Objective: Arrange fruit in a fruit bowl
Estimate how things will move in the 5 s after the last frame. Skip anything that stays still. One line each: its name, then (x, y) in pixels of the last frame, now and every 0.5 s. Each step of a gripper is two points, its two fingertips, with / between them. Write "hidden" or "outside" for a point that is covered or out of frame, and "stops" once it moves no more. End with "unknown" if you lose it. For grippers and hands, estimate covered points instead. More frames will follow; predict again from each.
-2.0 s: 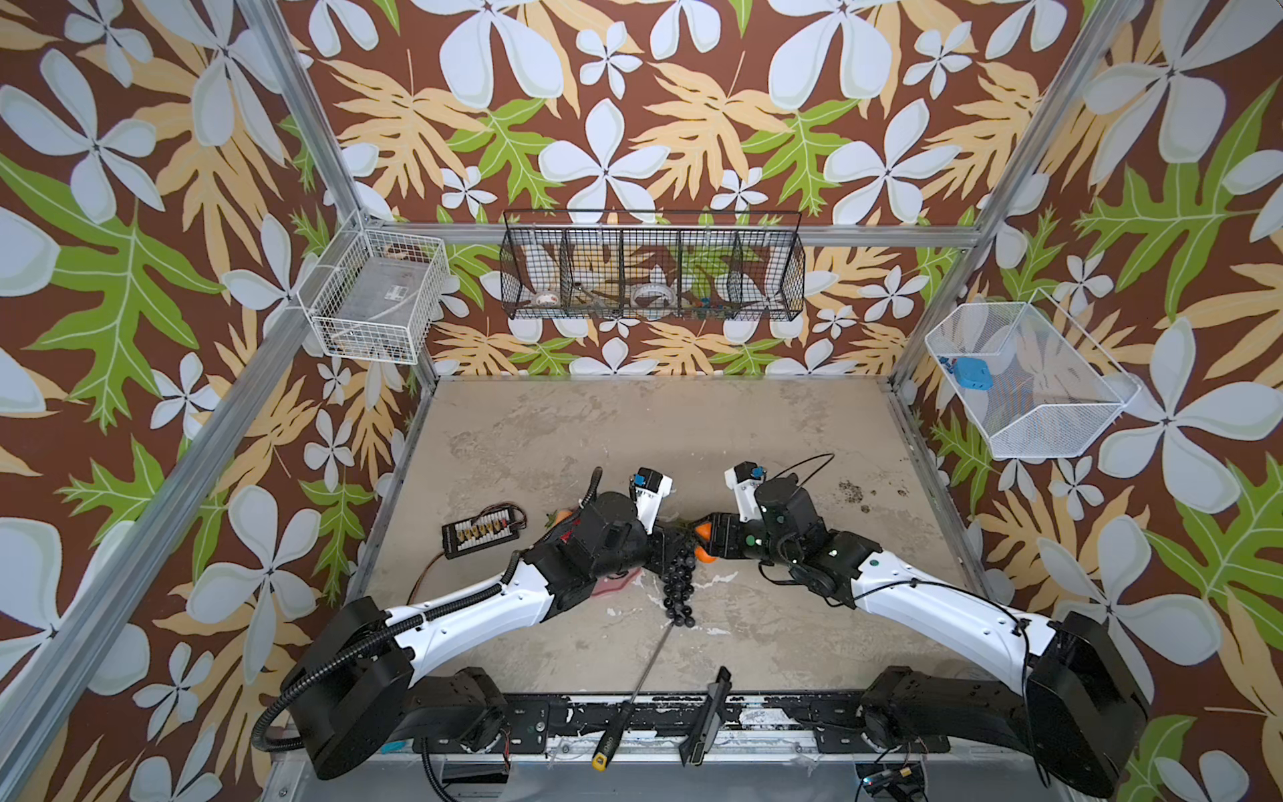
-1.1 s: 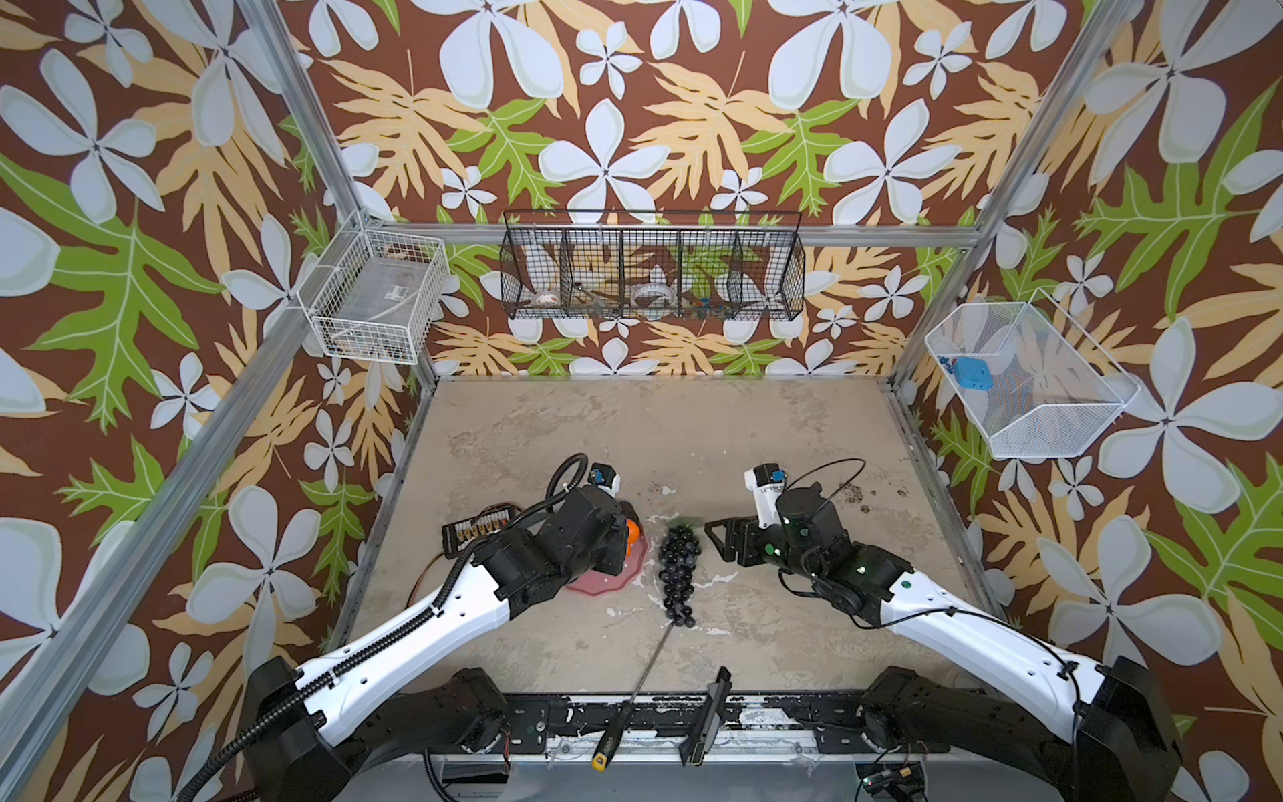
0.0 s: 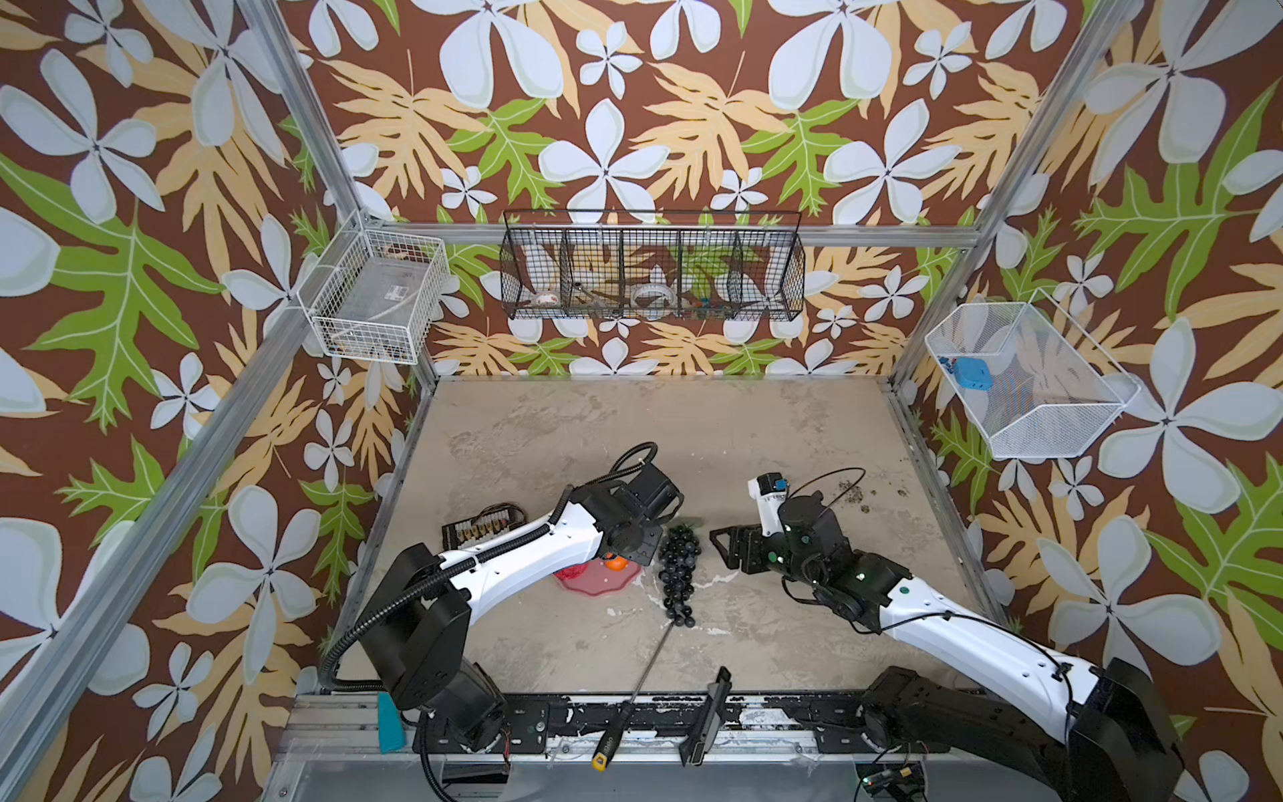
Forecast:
robot's left gripper: (634, 540)/(635, 541) (640, 533)/(647, 536) (636, 520)/(651, 526) (602, 523)/(629, 529) (589, 524)/(616, 530) (590, 525)/(617, 530) (590, 526)/(618, 531) (591, 526)/(618, 531) (598, 531)/(626, 536) (606, 536)/(633, 541) (615, 537)/(642, 542)
robot's right gripper: (710, 535)/(742, 532) (712, 538)/(743, 534) (713, 533)/(745, 530) (708, 539)/(739, 536) (686, 521)/(714, 517) (670, 523)/(694, 513) (678, 520)/(686, 516) (690, 505)/(692, 505) (694, 505)/(697, 504) (705, 521)/(718, 517) (706, 542)/(720, 539)

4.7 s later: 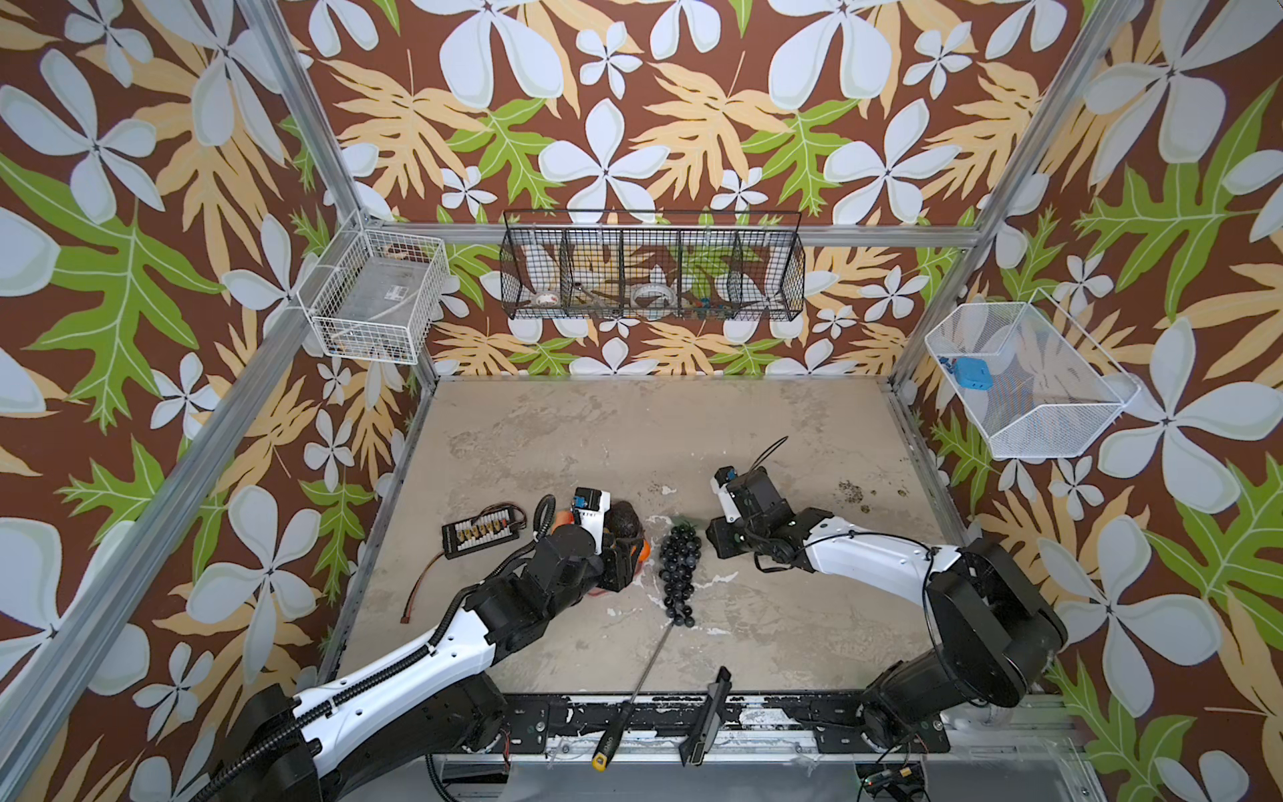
robot's left gripper: (614, 537)/(642, 542) (613, 535)/(640, 540) (610, 533)/(638, 538) (608, 533)/(636, 538) (606, 532)/(633, 537) (604, 531)/(632, 536) (609, 535)/(637, 540) (651, 537)/(677, 541) (665, 531)/(690, 535) (664, 533)/(688, 537) (653, 532)/(678, 536)
robot's right gripper: (707, 535)/(721, 531) (701, 552)/(715, 548) (692, 559)/(704, 555) (685, 559)/(697, 554) (685, 544)/(691, 542) (705, 542)/(707, 542) (702, 552)/(710, 548) (704, 542)/(718, 538) (685, 525)/(699, 523) (678, 516)/(698, 512) (674, 514)/(679, 513)

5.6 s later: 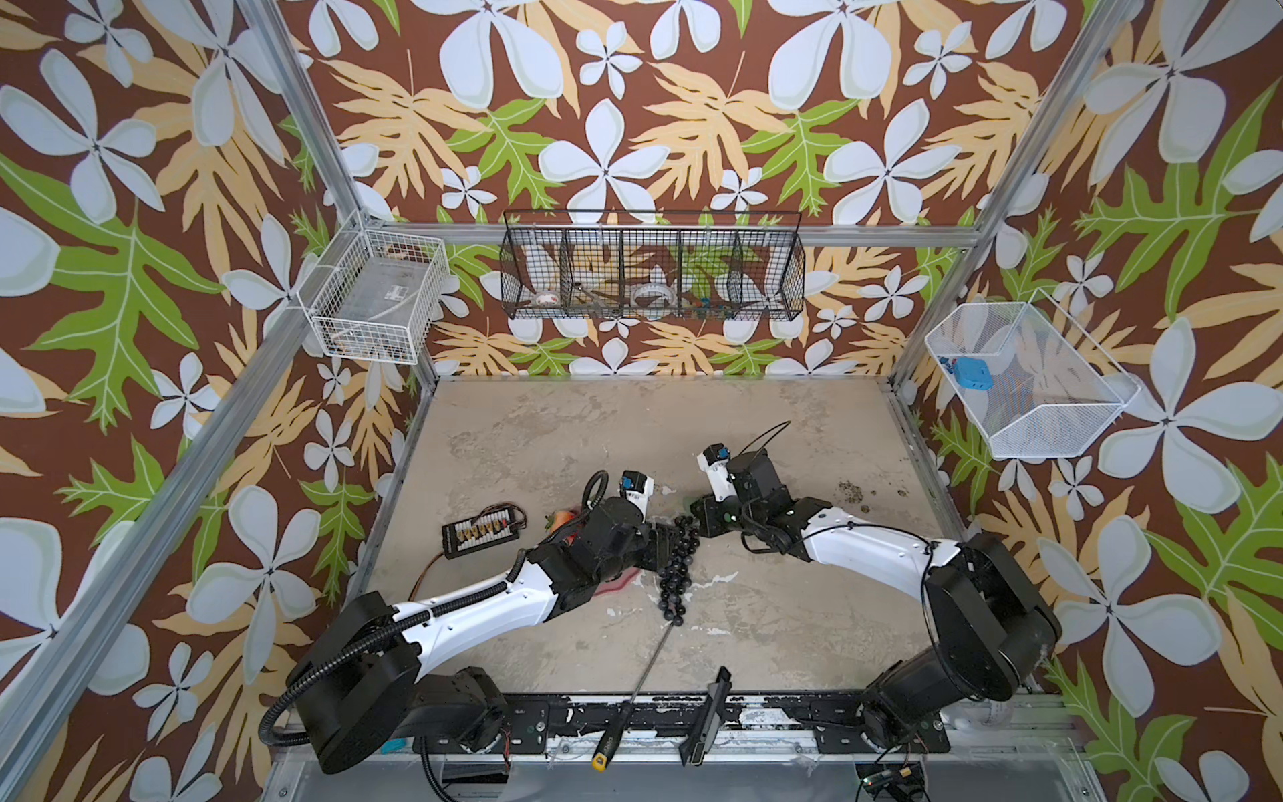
bunch of dark grapes: (678, 563) (679, 560) (681, 559) (681, 559) (680, 559) (680, 558) (681, 551) (668, 536) (645, 517) (607, 537) (602, 545)
robot's left gripper: (652, 527)/(677, 532) (678, 526)/(692, 531) (680, 525)/(691, 530) (681, 529)/(687, 531) (683, 529)/(689, 531) (688, 528)/(690, 528) (687, 525)/(689, 526) (686, 507)/(687, 508) (648, 492)/(649, 492) (605, 519)/(606, 519) (595, 534)/(596, 534)
robot's right gripper: (690, 509)/(692, 508) (688, 510)/(690, 510) (681, 515)/(683, 515) (673, 520)/(675, 519) (675, 519)/(677, 519) (675, 518)/(677, 518) (675, 516)/(687, 514) (720, 505)/(758, 488) (732, 512)/(774, 502) (726, 519)/(766, 511) (723, 521)/(761, 513)

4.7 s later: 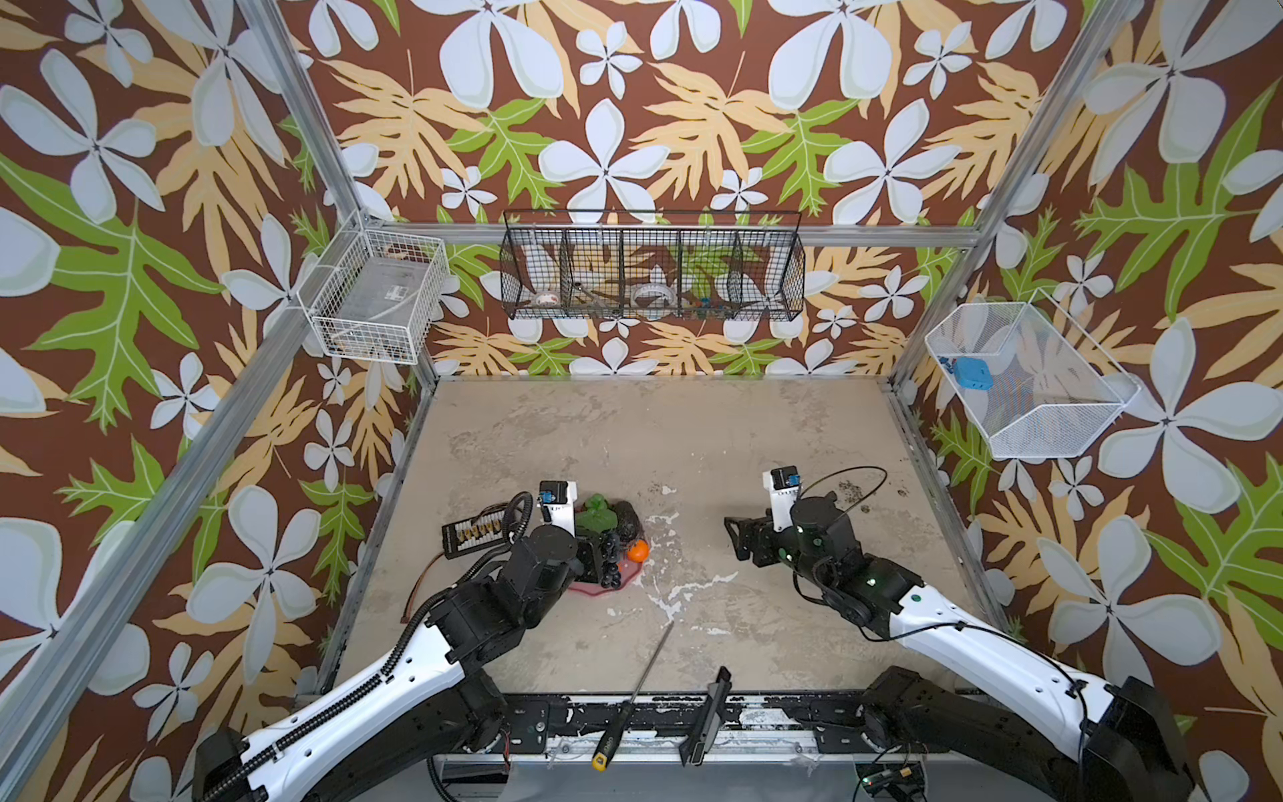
robot's left gripper: (595, 526)/(596, 526) (603, 530)/(605, 530) (607, 525)/(609, 525) (604, 519)/(618, 520) (603, 509)/(633, 511) (594, 496)/(628, 497) (517, 484)/(559, 473) (447, 500)/(495, 470) (454, 506)/(504, 486) (467, 506)/(519, 493) (468, 499)/(520, 487)
robot's right gripper: (725, 521)/(765, 513) (722, 522)/(761, 514) (721, 525)/(760, 517) (721, 526)/(759, 518) (721, 527)/(760, 519) (722, 522)/(761, 514) (747, 485)/(793, 479) (806, 472)/(864, 483) (831, 486)/(886, 500) stops

